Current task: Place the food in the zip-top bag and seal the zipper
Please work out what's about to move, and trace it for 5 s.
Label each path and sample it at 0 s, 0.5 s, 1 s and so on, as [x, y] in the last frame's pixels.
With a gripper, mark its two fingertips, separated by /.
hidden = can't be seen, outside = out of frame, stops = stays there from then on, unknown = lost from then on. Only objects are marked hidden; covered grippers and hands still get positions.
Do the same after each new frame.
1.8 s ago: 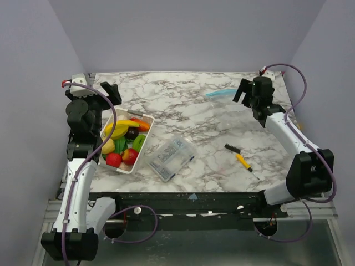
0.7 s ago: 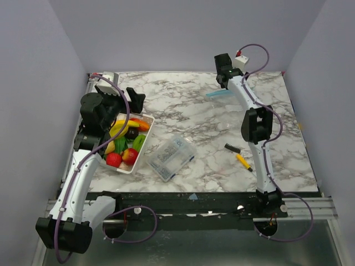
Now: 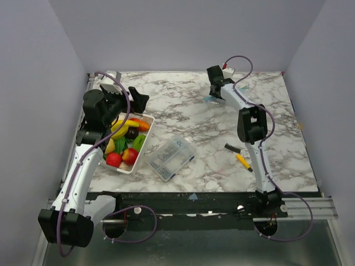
clear zip-top bag with blue zipper: [234, 110] [233, 108] [232, 105] [235, 106] [238, 107] [240, 107] [237, 104] [227, 104] [224, 105] stops
robot's left gripper: [129, 93]/[148, 96] [131, 92]/[149, 95] [134, 92]/[151, 94] [135, 92]/[152, 94] [136, 92]/[152, 95] [136, 92]/[152, 95] [141, 95]/[157, 97] [162, 110]/[176, 110] [183, 116]/[194, 113] [194, 110]/[203, 106] [200, 106]/[200, 106]
robot's right gripper: [217, 95]/[226, 98] [212, 105]/[212, 105] [207, 101]/[223, 102] [210, 107]/[222, 106] [217, 108]/[223, 106] [222, 108]/[222, 108] [221, 103]/[221, 103] [209, 107]/[209, 107] [208, 107]/[208, 107] [209, 107]/[209, 107] [212, 107]/[212, 107]

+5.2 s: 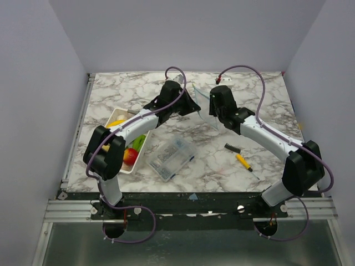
clear zip-top bag with blue zipper: [223, 106] [222, 109] [220, 109] [218, 109] [217, 109] [218, 108] [217, 110] stops
round yellow pear: [108, 146] [108, 146] [108, 146] [108, 146] [108, 146] hidden hidden [108, 146] [113, 144] [120, 141] [126, 138]
robot's left gripper: [200, 108]/[200, 108] [200, 107]/[201, 107] [198, 109]/[198, 109] [192, 107]/[192, 107] [190, 114]/[198, 111] [148, 122]/[165, 120] [99, 148]/[120, 140] [92, 153]/[110, 141] [100, 153]/[115, 142] [107, 152]/[118, 142] [121, 144]/[136, 135]
robot's right gripper: [212, 106]/[219, 105] [204, 103]/[221, 101] [214, 102]/[216, 102] [218, 101]/[218, 101] [211, 98]/[211, 98] [209, 101]/[209, 101] [208, 104]/[208, 104] stops

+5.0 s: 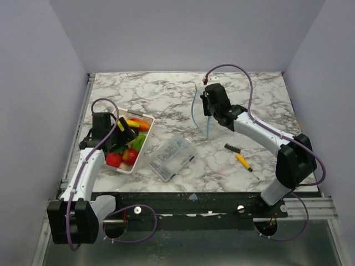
green bok choy with white stem: [118, 138] [116, 139] [116, 139] [116, 139] [116, 139] [116, 140] [116, 148] [116, 149] [116, 149] [116, 148] [116, 146]
white plastic basket: [125, 141] [125, 141] [125, 141] [125, 142] [125, 142] [126, 142] [126, 150] stops
yellow banana: [122, 125] [122, 125] [122, 125] [123, 125] [123, 125] [123, 126] [124, 137] [122, 142] [121, 145] stops
round yellow pear: [126, 138] [129, 140] [130, 140] [137, 138] [137, 137] [137, 139] [138, 150] [138, 152] [138, 154] [137, 153] [137, 150]
yellow-green starfruit: [118, 132] [118, 132] [120, 132] [123, 135] [123, 134] [122, 135] [123, 149] [121, 151] stops
robot's left gripper: [122, 144]/[136, 136] [108, 130]/[126, 121] [112, 131]/[129, 123] [117, 136]/[133, 128] [107, 115]/[118, 113] [119, 121]/[125, 120] [121, 131]/[129, 129] [122, 137]/[130, 134] [113, 131]/[124, 128] [116, 129]/[128, 126] [118, 128]/[123, 127]

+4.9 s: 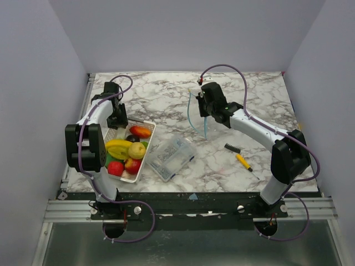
clear zip-top bag with blue zipper: [213, 114] [213, 114] [213, 114] [212, 114] [212, 114] [212, 114] [212, 114] [211, 113] [207, 109] [203, 105] [199, 104]
green bok choy with white stem: [116, 147] [115, 139] [114, 131] [114, 129] [115, 133] [116, 134] [114, 126] [121, 117] [159, 124] [189, 131] [187, 135]
robot's left gripper: [118, 128]/[125, 127] [114, 121]/[119, 120] [109, 110]/[114, 109] [110, 104]/[115, 103] [116, 111]/[127, 110] [111, 127]/[128, 125] [115, 126]/[119, 126] [110, 100]/[116, 100] [164, 123]/[167, 124] [191, 128]/[193, 126] [191, 132]/[192, 129]
robot's right gripper: [201, 108]/[201, 108] [201, 108]/[201, 108] [201, 108]/[201, 108] [200, 109]/[200, 109] [200, 108]/[200, 108] [200, 108]/[200, 108] [200, 108]/[200, 108] [199, 106]/[199, 106] [198, 104]/[198, 104] [197, 101]/[197, 101] [201, 102]/[201, 102]

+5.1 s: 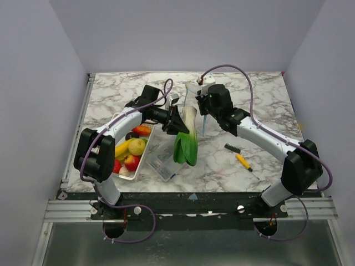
clear zip-top bag with blue zipper: [199, 104] [194, 100] [190, 102] [193, 101] [191, 105] [196, 105] [200, 104] [201, 102] [200, 103] [195, 106] [193, 106]
green bok choy with white stem: [187, 136] [188, 130] [186, 132] [189, 127] [188, 129] [188, 132] [189, 133] [190, 133] [189, 132] [187, 123] [189, 116]
robot's left gripper: [188, 134]/[189, 132] [188, 129]/[190, 126] [183, 130]/[187, 127] [184, 125]/[190, 121] [183, 125]/[188, 120] [181, 122]/[190, 113] [182, 121]/[193, 115] [179, 135]/[196, 138] [185, 137]/[188, 137] [184, 125]/[185, 125] [184, 119]/[190, 118]
robot's right gripper: [199, 102]/[199, 102] [193, 102]/[193, 102] [188, 109]/[188, 109] [190, 107]/[190, 107] [187, 109]/[187, 109] [193, 108]/[193, 108] [197, 105]/[197, 105] [194, 106]/[194, 106] [194, 107]/[194, 107] [192, 108]/[192, 108] [187, 106]/[187, 106]

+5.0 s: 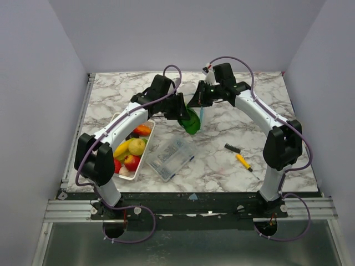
clear zip-top bag with blue zipper: [193, 106] [191, 112] [191, 115] [191, 115] [194, 117] [193, 111] [194, 109] [200, 107] [204, 108] [197, 109] [202, 103]
green bok choy with white stem: [189, 116] [185, 119] [186, 122] [186, 123] [190, 124] [191, 118] [194, 116] [201, 116] [204, 120] [199, 120] [204, 116]
robot's left gripper: [184, 119]/[190, 118] [172, 123]/[184, 122] [169, 122]/[171, 121] [174, 122]/[177, 121] [180, 123]/[187, 122] [184, 116]/[184, 116] [196, 92]/[196, 92] [192, 105]/[192, 105] [193, 111]/[193, 111] [195, 96]/[195, 96] [195, 98]/[195, 98]
robot's right gripper: [187, 106]/[187, 106] [188, 106]/[188, 106] [188, 108]/[188, 108] [188, 108]/[188, 108] [187, 107]/[187, 107] [192, 105]/[192, 105] [204, 92]/[204, 92] [206, 96]/[206, 96] [207, 100]/[213, 101] [206, 101]/[206, 101] [208, 96]/[208, 96]

